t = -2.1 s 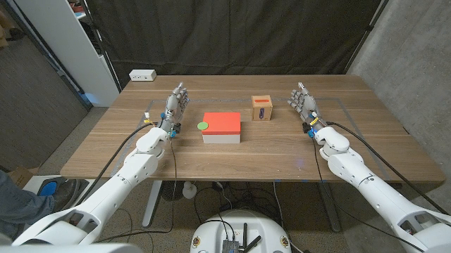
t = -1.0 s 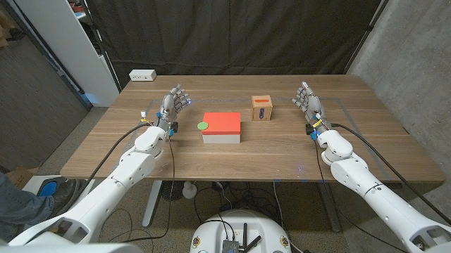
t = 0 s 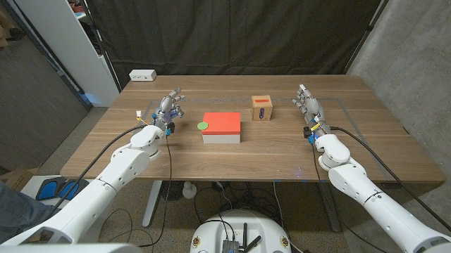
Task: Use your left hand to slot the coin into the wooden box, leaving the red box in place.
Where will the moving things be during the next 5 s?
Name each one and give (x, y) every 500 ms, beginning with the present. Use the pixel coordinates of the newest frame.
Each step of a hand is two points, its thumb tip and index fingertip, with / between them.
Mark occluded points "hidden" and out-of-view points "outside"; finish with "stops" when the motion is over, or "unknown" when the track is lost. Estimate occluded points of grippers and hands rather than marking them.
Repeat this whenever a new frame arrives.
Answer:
left robot hand: (176, 92)/(180, 89) (175, 95)/(179, 93) (178, 102)/(184, 104) (179, 109)/(185, 111) (183, 115)/(185, 119) (183, 119)/(186, 123) (185, 120)/(188, 125) (187, 121)/(190, 126) (191, 122)/(194, 127) (194, 123)/(198, 128) (196, 124)/(200, 129)
right robot hand: (301, 85)/(298, 91) (302, 86)/(300, 92) (303, 87)/(301, 93) (306, 87)/(304, 93) (310, 86)/(307, 91) (311, 85)/(308, 90) (312, 87)/(309, 92) (314, 89)/(311, 94) (315, 90)/(312, 96) stops

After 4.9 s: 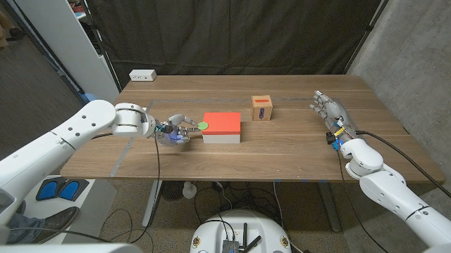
green coin: (203, 126) (203, 126) (203, 126) (203, 126) (204, 126) (207, 126) (207, 127) (205, 124) (202, 114) (199, 104) (197, 94)
left robot hand: (196, 124)/(200, 129) (197, 124)/(201, 129) (199, 125)/(202, 129) (200, 125)/(203, 129) (202, 126)/(203, 129) (203, 126)/(204, 129) (204, 127)/(204, 129) (202, 124)/(203, 126) (198, 115)/(199, 117) (196, 105)/(196, 106) (194, 95)/(194, 96)
right robot hand: (316, 91)/(314, 97) (317, 92)/(315, 98) (319, 94)/(316, 99) (320, 95)/(317, 100) (321, 96)/(319, 101) (323, 98)/(320, 103) stops

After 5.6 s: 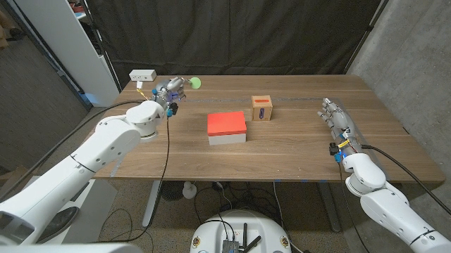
green coin: (195, 83) (202, 78) (209, 72) (220, 71) (231, 69) (242, 69) (247, 71) (251, 74) hidden hidden hidden
left robot hand: (191, 82)/(192, 84) (198, 76)/(199, 78) (205, 70)/(206, 72) (218, 69)/(218, 69) (230, 67)/(229, 67) (242, 66)/(240, 66) (249, 69)/(247, 68) (254, 74)/(251, 72) (257, 81)/(254, 78) (260, 86)/(256, 83) (261, 90)/(258, 87)
right robot hand: (326, 99)/(323, 104) (327, 99)/(324, 104) (328, 99)/(326, 104) (329, 99)/(326, 104) (330, 100)/(327, 104) (331, 100)/(327, 104) (333, 101)/(329, 105) (335, 101)/(331, 106) (337, 103)/(332, 106) stops

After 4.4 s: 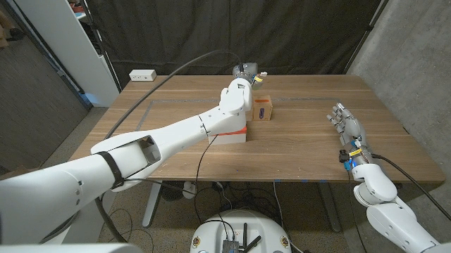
left robot hand: (259, 85)/(256, 82) (260, 89)/(257, 86) (261, 92)/(258, 89) (261, 93)/(259, 90) (261, 95)/(259, 92) (262, 96)/(260, 93) (262, 96)/(260, 93) (262, 97)/(260, 94) stops

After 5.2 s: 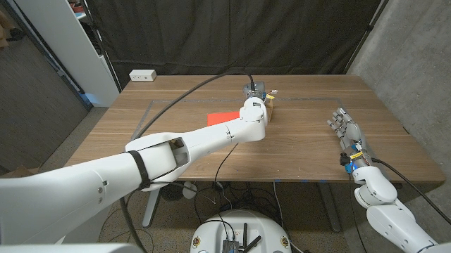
left robot hand: (262, 100)/(261, 98) (263, 100)/(261, 98) (263, 100)/(261, 98) (263, 100)/(261, 97) (263, 100)/(261, 97) (264, 99)/(261, 96) (264, 97)/(261, 92) (263, 92)/(260, 87) (259, 85)/(255, 81) (249, 80)/(245, 75) (232, 80)/(228, 74)
right robot hand: (339, 109)/(334, 113) (339, 108)/(334, 113) (340, 109)/(335, 113) (340, 109)/(335, 113) (340, 108)/(335, 112) (340, 108)/(335, 112) (339, 106)/(334, 111) (338, 106)/(333, 109) (334, 104)/(329, 107) (327, 101)/(324, 105) (321, 99)/(318, 103)

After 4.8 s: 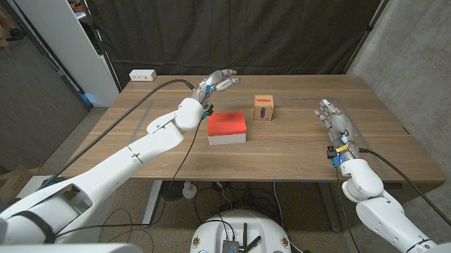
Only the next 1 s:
left robot hand: (240, 80)/(236, 72) (220, 80)/(216, 75) (199, 86)/(195, 82)
right robot hand: (323, 100)/(321, 104) (317, 97)/(314, 100) (313, 96)/(309, 100)

